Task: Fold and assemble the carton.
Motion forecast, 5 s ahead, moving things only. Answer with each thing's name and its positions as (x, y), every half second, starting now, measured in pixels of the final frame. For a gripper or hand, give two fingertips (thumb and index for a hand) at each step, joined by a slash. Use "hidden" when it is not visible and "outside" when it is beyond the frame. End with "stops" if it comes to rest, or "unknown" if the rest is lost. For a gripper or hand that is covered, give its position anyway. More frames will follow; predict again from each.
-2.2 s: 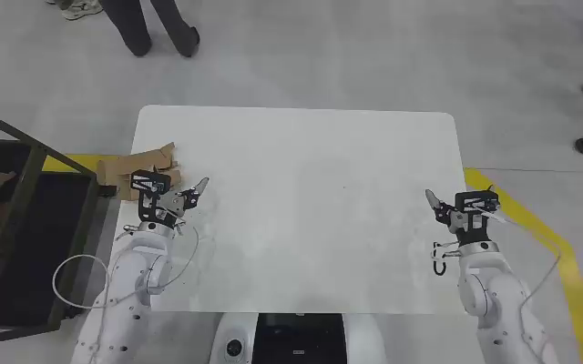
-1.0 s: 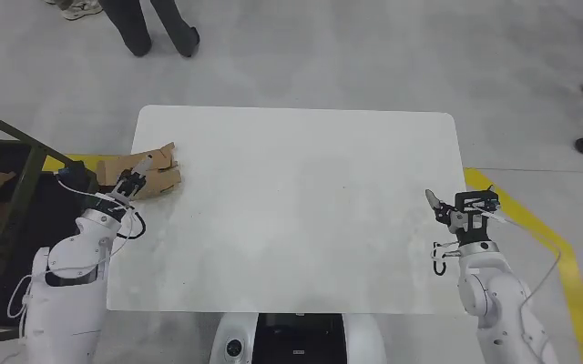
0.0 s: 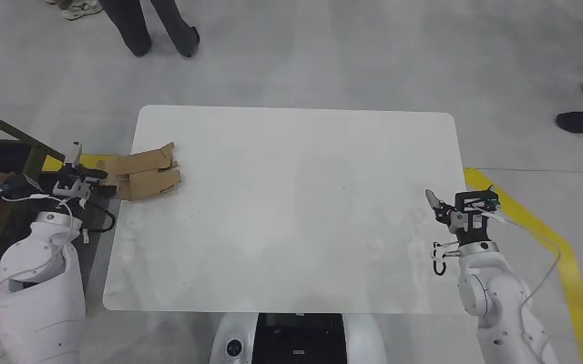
brown cardboard carton: (140, 173) (140, 173) (140, 173) (140, 173) (139, 169) (132, 151) (167, 146) (215, 151) (228, 151) (232, 151) (235, 150)
robot's left gripper: (98, 171)/(75, 143) (76, 189)/(55, 158) (97, 197)/(85, 165) (109, 193)/(95, 161) (107, 173)/(105, 169) (96, 150)/(96, 149) (128, 132)/(127, 131) (186, 129)/(186, 129) (197, 127)/(197, 127) (197, 127)/(197, 127) (203, 126)/(203, 126)
robot's right gripper: (424, 192)/(485, 186) (424, 192)/(485, 186) (424, 192)/(485, 186) (424, 192)/(485, 186) (424, 192)/(485, 186) (424, 192)/(485, 186) (424, 192)/(485, 186) (424, 192)/(485, 186) (424, 192)/(485, 186) (424, 192)/(485, 186) (407, 184)/(464, 177)

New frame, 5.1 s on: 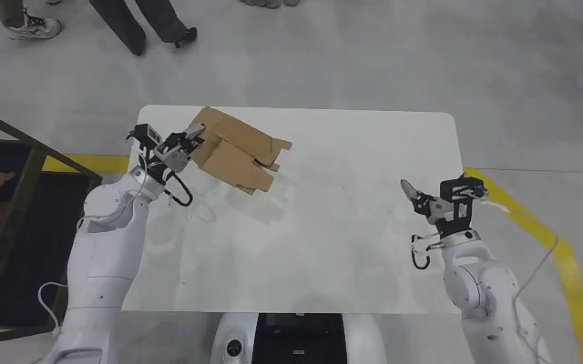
brown cardboard carton: (236, 150) (248, 150) (258, 151) (265, 153) (271, 155) (265, 157) (264, 157) (263, 157) (268, 152) (288, 132) (286, 130)
human hand: outside outside outside outside outside outside outside outside outside (407, 31)/(412, 39) (339, 25)/(345, 32)
robot's left gripper: (205, 125)/(205, 125) (219, 121)/(219, 121) (229, 122)/(229, 122) (237, 125)/(237, 125) (246, 123)/(246, 123) (241, 127)/(241, 126) (237, 127)/(237, 127) (237, 127)/(236, 127) (234, 126)/(232, 123) (239, 141)/(213, 110) (267, 152)/(246, 122)
robot's right gripper: (399, 182)/(456, 174) (356, 185)/(393, 177) (350, 187)/(368, 181) (330, 186)/(337, 183) (291, 171)/(297, 173) (295, 162)/(299, 167) (299, 161)/(299, 161) (296, 163)/(296, 163) (300, 161)/(300, 161) (324, 140)/(324, 140) (314, 138)/(314, 138)

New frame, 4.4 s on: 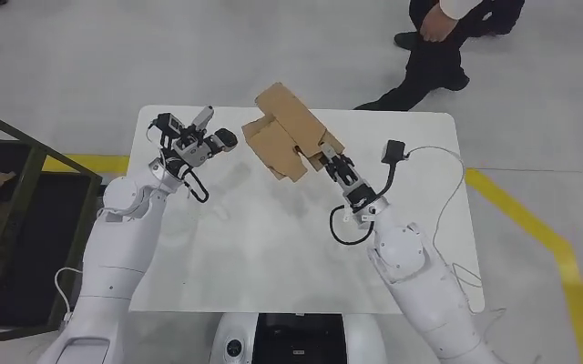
brown cardboard carton: (289, 133) (287, 130) (285, 128) (280, 147) (273, 170) (281, 193) (290, 172) (299, 152) (309, 135) (308, 133) (298, 133)
human hand: (421, 33)/(425, 40) (353, 26)/(359, 34) (277, 16)/(283, 23) (173, 18)/(175, 26) (72, 30)/(71, 40) outside outside outside outside outside outside
robot's left gripper: (234, 135)/(209, 107) (266, 152)/(244, 122) (271, 140)/(263, 128) (258, 129)/(258, 129) (257, 169)/(257, 169) (265, 187)/(265, 186) (266, 181)/(266, 181) (250, 136)/(231, 110) (260, 143)/(245, 118) (269, 139)/(263, 123) (265, 126)/(265, 126)
robot's right gripper: (321, 143)/(321, 143) (316, 138)/(316, 138) (316, 141)/(316, 141) (326, 140)/(326, 151) (327, 171)/(312, 180) (316, 175)/(301, 187) (298, 182)/(297, 183) (321, 148)/(321, 148) (319, 142)/(319, 142) (316, 141)/(316, 142) (316, 134)/(316, 147)

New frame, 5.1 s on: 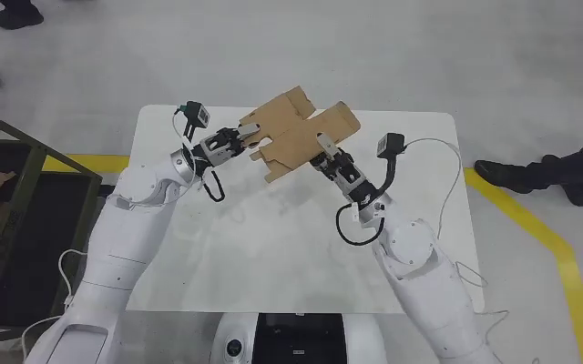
brown cardboard carton: (296, 133) (290, 150) (284, 167) (279, 180) (282, 173) (279, 176) (279, 177) (277, 179) stops
robot's left gripper: (260, 126)/(260, 126) (243, 146)/(243, 146) (245, 160)/(244, 160) (249, 161)/(249, 161) (244, 148)/(236, 132) (237, 151)/(217, 125) (240, 152)/(214, 126) (249, 155)/(233, 129) (249, 159)/(239, 137) (251, 152)/(251, 151) (248, 154)/(249, 150)
robot's right gripper: (320, 135)/(316, 150) (340, 167)/(323, 175) (327, 178)/(313, 186) (310, 192)/(307, 194) (308, 187)/(308, 187) (306, 192)/(306, 192) (305, 195)/(305, 195) (302, 198)/(302, 198) stops

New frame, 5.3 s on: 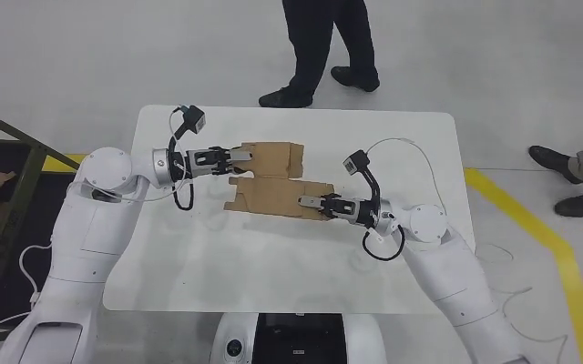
brown cardboard carton: (275, 181) (275, 178) (262, 172) (271, 184) (272, 182) (272, 181) (276, 183) (281, 186) stops
robot's left gripper: (251, 159)/(253, 155) (252, 155)/(252, 155) (246, 155)/(246, 154) (255, 165)/(255, 164) (252, 158)/(252, 158) (253, 160)/(253, 160) (255, 163)/(255, 163) (259, 167)/(259, 167) (258, 165)/(255, 161) (253, 163)/(230, 140) (266, 166)/(237, 139)
robot's right gripper: (298, 200)/(298, 200) (301, 196)/(301, 196) (327, 173)/(321, 175) (312, 165)/(300, 172) (312, 163)/(300, 171) (317, 156)/(294, 169) (301, 160)/(286, 172) (286, 167)/(280, 173) (283, 170)/(282, 170) (281, 175)/(281, 175) (277, 181)/(277, 181)

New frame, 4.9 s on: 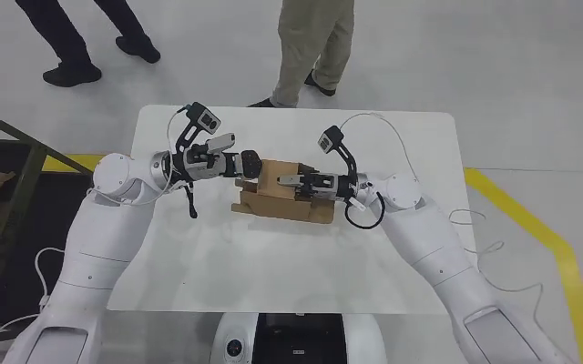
brown cardboard carton: (281, 189) (281, 191) (281, 193) (283, 188) (287, 180) (293, 167) (290, 160) (289, 162) (288, 163) (285, 164) (282, 164)
robot's left gripper: (261, 164)/(232, 138) (262, 156)/(233, 131) (253, 161)/(226, 136) (261, 162)/(239, 138) (257, 160)/(239, 140) (265, 172)/(246, 151) (270, 170)/(251, 147) (250, 158)/(226, 133) (234, 161)/(207, 132) (247, 162)/(214, 128) (253, 161)/(221, 127)
robot's right gripper: (278, 179)/(278, 180) (280, 179)/(280, 180) (281, 181)/(281, 181) (272, 194)/(272, 194) (288, 169)/(287, 169) (294, 155)/(294, 155) (289, 157)/(289, 157) (297, 153)/(297, 153) (294, 154)/(294, 154) (285, 157)/(285, 157) (280, 162)/(279, 163)

